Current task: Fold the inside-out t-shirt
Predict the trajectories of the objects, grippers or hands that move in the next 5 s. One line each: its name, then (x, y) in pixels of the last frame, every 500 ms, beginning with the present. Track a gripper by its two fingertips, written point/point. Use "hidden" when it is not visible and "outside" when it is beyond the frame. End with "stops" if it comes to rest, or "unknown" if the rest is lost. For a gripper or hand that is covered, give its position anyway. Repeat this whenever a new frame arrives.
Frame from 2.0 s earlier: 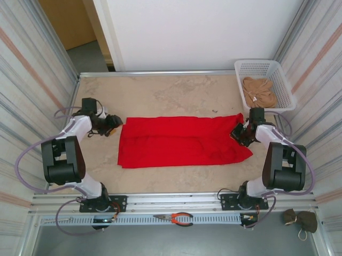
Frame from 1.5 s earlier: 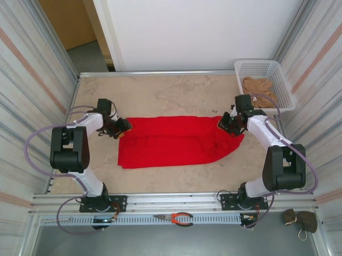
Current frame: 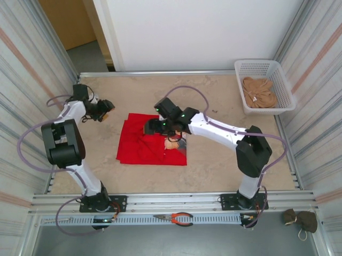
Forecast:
red t-shirt: (153, 140) (153, 140) (152, 140) (152, 140) (152, 140) (152, 140) (151, 137) (150, 138) (155, 135) (164, 133) (170, 132)
robot's left gripper: (109, 115)/(114, 109) (110, 119)/(116, 113) (110, 120)/(115, 113) (127, 117)/(135, 113) (158, 127)/(166, 129) (156, 122)/(156, 122) (119, 108)/(126, 106) (128, 120)/(137, 116) (127, 148)/(135, 141) (142, 112)/(150, 108) (146, 106)/(155, 102)
robot's right gripper: (147, 131)/(160, 132) (157, 135)/(158, 136) (120, 157)/(129, 154) (171, 121)/(181, 123) (194, 120)/(203, 125) (195, 120)/(204, 124) (184, 120)/(193, 124) (178, 120)/(187, 123) (182, 122)/(182, 122) (198, 145)/(205, 149) (193, 126)/(197, 129)

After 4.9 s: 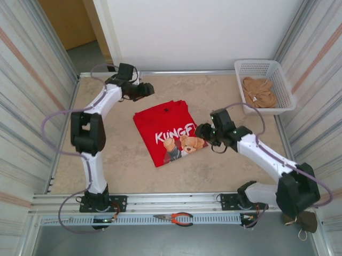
red t-shirt: (170, 132) (171, 132) (175, 135) (175, 135) (175, 135) (175, 135) (176, 135) (176, 135) (175, 110) (175, 101) (177, 125)
robot's left gripper: (145, 96)/(154, 93) (147, 137)/(155, 132) (150, 130)/(158, 127) (140, 108)/(149, 106) (144, 114)/(154, 112) (148, 115)/(156, 114) (155, 115)/(159, 114) (155, 115)/(155, 115) (153, 89)/(153, 88) (152, 97)/(153, 97) (155, 118)/(155, 118)
robot's right gripper: (197, 133)/(204, 137) (190, 135)/(193, 137) (188, 151)/(194, 153) (199, 103)/(213, 110) (194, 113)/(207, 118) (187, 113)/(195, 116) (191, 114)/(192, 115) (194, 117)/(194, 117) (193, 86)/(193, 86) (198, 98)/(199, 98) (198, 119)/(198, 120)

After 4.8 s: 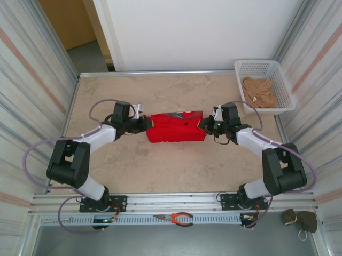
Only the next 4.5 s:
red t-shirt: (176, 127) (177, 121) (178, 118) (178, 118) (173, 118) (149, 117) (119, 115) (113, 114) stops
robot's left gripper: (153, 124)/(154, 124) (155, 115)/(156, 115) (147, 106)/(154, 104) (146, 125)/(154, 121) (154, 130)/(160, 127) (130, 119)/(130, 119) (84, 115)/(94, 106) (95, 113)/(113, 109) (102, 127)/(121, 127) (102, 122)/(120, 121)
robot's right gripper: (198, 125)/(198, 125) (196, 110)/(196, 111) (201, 104)/(207, 108) (197, 120)/(197, 120) (200, 120)/(201, 121) (215, 109)/(223, 115) (221, 114)/(232, 123) (236, 113)/(251, 122) (228, 124)/(246, 128) (229, 121)/(246, 123)

